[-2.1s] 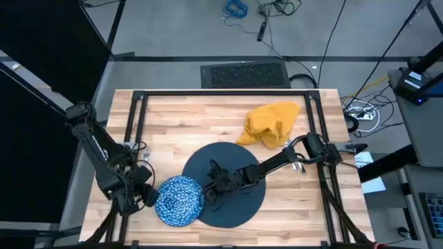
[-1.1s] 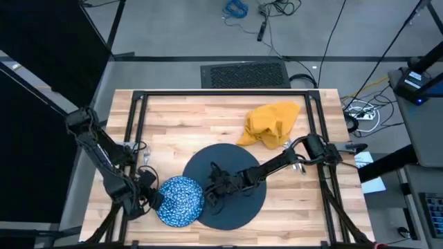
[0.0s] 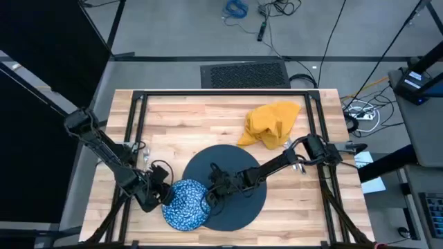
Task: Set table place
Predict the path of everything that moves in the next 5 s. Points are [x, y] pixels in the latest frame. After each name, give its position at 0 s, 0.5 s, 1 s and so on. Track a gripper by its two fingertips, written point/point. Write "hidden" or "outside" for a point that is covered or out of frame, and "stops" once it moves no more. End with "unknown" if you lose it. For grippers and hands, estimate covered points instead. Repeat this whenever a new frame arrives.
blue speckled plate: [186, 205] [187, 205] [191, 202] [201, 195] [212, 192] [223, 195] [226, 188] [228, 178] stops
dark round placemat: [224, 187] [225, 186] [225, 185] [228, 183] [228, 181] [228, 182] [228, 178] [229, 170] stops
left gripper: [170, 195]/[167, 195] [172, 195]/[168, 195] [174, 193]/[171, 193] [185, 184]/[182, 185] [196, 180]/[194, 180] [209, 180]/[206, 179] [214, 173]/[211, 172] [221, 167]/[216, 168] [219, 167]/[215, 167] [219, 165]/[211, 171] [207, 162]/[202, 172]
right gripper: [204, 195]/[208, 199] [204, 195]/[208, 198] [207, 194]/[210, 197] [212, 191]/[216, 195] [224, 194]/[228, 196] [235, 197]/[239, 199] [235, 190]/[239, 192] [235, 182]/[239, 185] [233, 178]/[237, 183] [232, 176]/[236, 183] [248, 169]/[251, 181]

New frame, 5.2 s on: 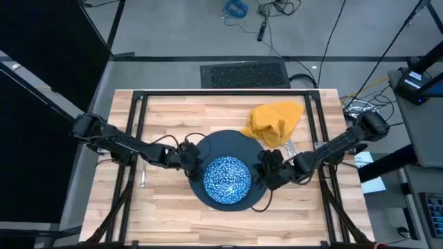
left gripper: [203, 161]/[198, 172] [199, 165]/[195, 172] [196, 168]/[192, 173] [192, 170]/[190, 173] [193, 164]/[190, 171] [195, 157]/[191, 167] [194, 146]/[191, 154] [196, 141]/[193, 145] [196, 135]/[195, 138] [195, 134]/[195, 136] [190, 130]/[192, 133]
right gripper: [255, 167]/[258, 180] [255, 168]/[259, 178] [254, 169]/[258, 177] [253, 170]/[256, 177] [250, 167]/[255, 176] [248, 164]/[254, 175] [248, 155]/[257, 169] [254, 153]/[263, 165] [257, 152]/[266, 161] [253, 149]/[260, 155] [250, 145]/[255, 154]

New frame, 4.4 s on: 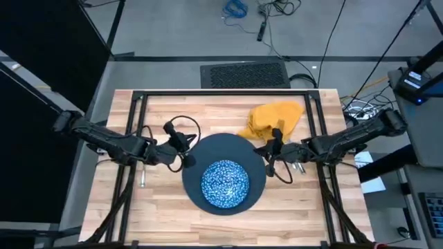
yellow cloth napkin: [273, 122] [273, 122] [273, 122] [273, 122] [273, 122] [273, 122] [273, 122] [273, 122] [272, 122] [269, 122] [250, 128]
right gripper: [253, 150]/[262, 156] [250, 146]/[256, 154] [256, 144]/[258, 155] [267, 142]/[266, 153] [278, 138]/[276, 146] [278, 137]/[281, 148] [277, 134]/[283, 144] [276, 132]/[283, 141] [277, 132]/[281, 137] [272, 132]/[275, 135] [252, 127]/[254, 130]

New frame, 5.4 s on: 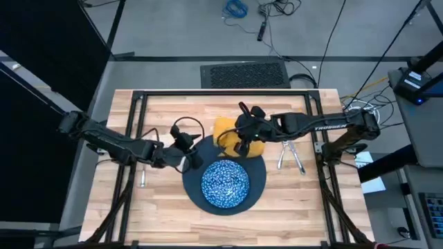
left gripper: [201, 134]/[202, 136] [202, 130]/[204, 132] [206, 133]/[209, 135] [211, 135]/[217, 140] [213, 136]/[221, 141] [211, 136]/[222, 138] [210, 136]/[222, 136] [210, 136]/[221, 135] [208, 134]/[217, 134] [206, 132]/[210, 133] [203, 129]/[205, 130]
right gripper: [237, 126]/[238, 129] [232, 127]/[233, 129] [233, 126]/[235, 129] [234, 122]/[236, 125] [234, 120]/[235, 123] [233, 122]/[234, 124] [232, 123]/[233, 126] [230, 125]/[231, 127] [229, 126]/[230, 129] stops

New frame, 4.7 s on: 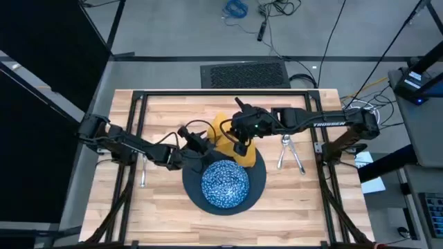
yellow cloth napkin: [232, 140] [229, 143] [226, 145] [221, 147] [215, 141] [209, 135] [209, 137] [211, 140] [212, 141] [209, 138] [210, 135]
left gripper: [205, 131]/[207, 132] [202, 128]/[204, 129] [199, 125]/[202, 126] [195, 120]/[197, 121] [189, 111]/[192, 113] [179, 110]/[181, 113] [174, 113]/[174, 116] [174, 113]/[175, 116] [174, 112]/[175, 116] [174, 115]/[174, 119] [173, 116]/[173, 120]
right gripper: [228, 127]/[229, 130] [227, 127]/[229, 132] [227, 127]/[230, 133] [215, 139]/[219, 149] [204, 155]/[209, 165] [206, 145]/[210, 153] [215, 129]/[219, 138] [215, 146]/[218, 155] [208, 167]/[212, 176] [206, 141]/[209, 148] [209, 124]/[211, 129]

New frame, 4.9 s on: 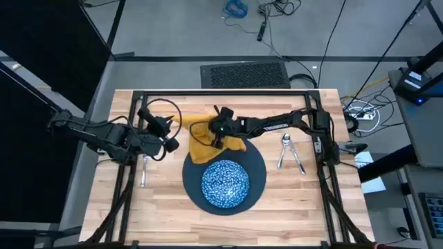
yellow cloth napkin: [210, 136] [210, 131] [210, 125] [209, 125] [208, 124] [208, 124] [206, 123] [210, 132] [213, 145] [207, 142] [204, 143]
right gripper: [209, 125]/[211, 131] [210, 119]/[212, 124] [211, 113]/[213, 118] [212, 113]/[214, 118] [212, 113]/[214, 118] [213, 113]/[215, 118] [211, 112]/[213, 116] [208, 118]/[210, 122] [211, 131]/[213, 136] [206, 129]/[208, 133] [206, 131]/[208, 137]

